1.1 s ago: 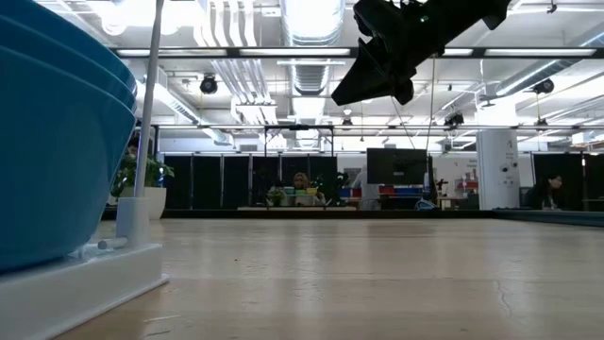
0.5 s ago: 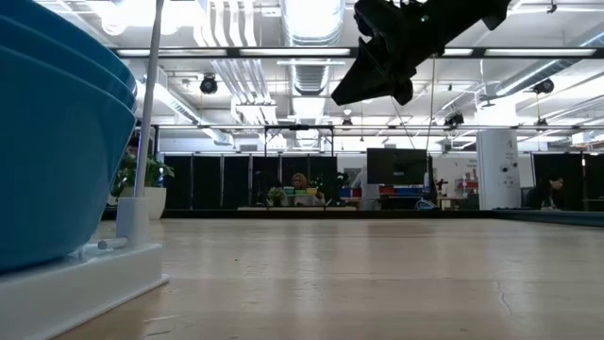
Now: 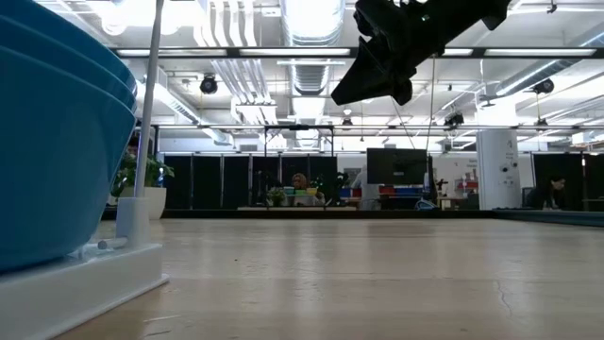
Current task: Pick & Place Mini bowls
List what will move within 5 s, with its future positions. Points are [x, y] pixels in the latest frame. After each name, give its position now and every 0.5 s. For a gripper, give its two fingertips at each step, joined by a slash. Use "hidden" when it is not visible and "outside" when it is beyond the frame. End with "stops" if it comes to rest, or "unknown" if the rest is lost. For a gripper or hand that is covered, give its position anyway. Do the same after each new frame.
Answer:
right black gripper: [331, 95]/[337, 104] [330, 94]/[336, 103] [340, 53]/[344, 62] [358, 15]/[360, 24] outside outside outside outside outside [485, 27]/[483, 34] [479, 46]/[478, 54]
left black gripper: outside outside outside [126, 2]/[118, 12] outside outside [77, 2]/[75, 11] [81, 4]/[79, 14] [84, 6]/[82, 16] [92, 13]/[90, 24] [106, 30]/[105, 39]

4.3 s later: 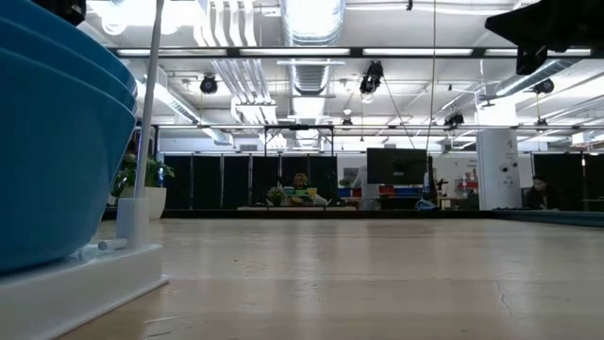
right black gripper: [487, 19]/[485, 26] [482, 38]/[480, 46] [476, 57]/[475, 66] [473, 70]/[472, 78] stops
left black gripper: [86, 7]/[84, 18] [100, 23]/[99, 33] [115, 40]/[114, 48] [124, 51]/[123, 58] stops

